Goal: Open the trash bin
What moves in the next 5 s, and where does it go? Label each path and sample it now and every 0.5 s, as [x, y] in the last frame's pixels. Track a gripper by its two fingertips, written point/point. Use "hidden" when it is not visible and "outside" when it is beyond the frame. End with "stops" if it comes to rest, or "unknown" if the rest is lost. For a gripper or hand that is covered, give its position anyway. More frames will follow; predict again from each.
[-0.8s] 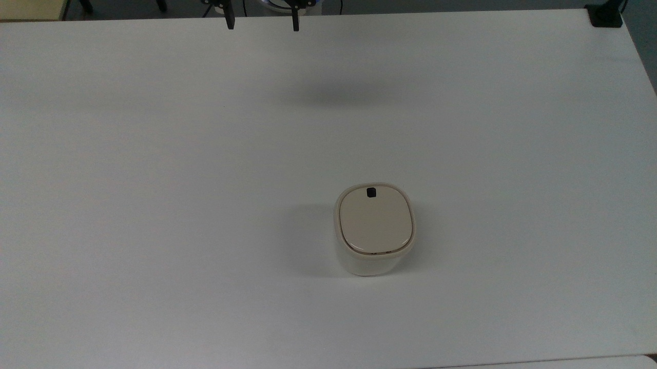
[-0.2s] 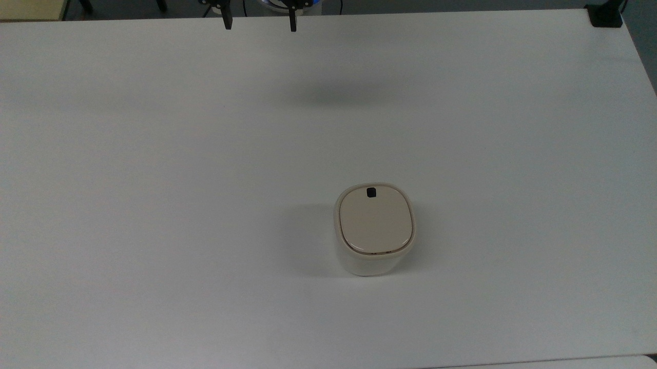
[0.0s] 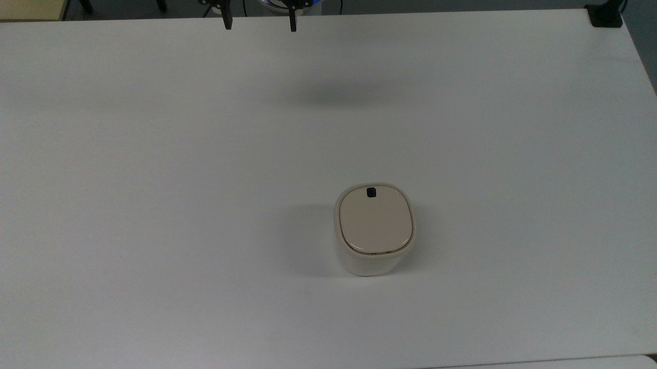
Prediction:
cream trash bin lid: [376, 219] [376, 219] [376, 219] [376, 219] [376, 219] [376, 219] [376, 220] [380, 226] [384, 233] stops
gripper: [233, 27]/[292, 29] [239, 44]/[295, 41] [281, 87]/[308, 87] [337, 142]/[338, 142] [359, 167]/[360, 167] [365, 189]/[366, 189] [376, 196]/[376, 196] [369, 195]/[370, 195] [333, 133]/[334, 134] [311, 58]/[313, 59] [250, 6]/[284, 12]

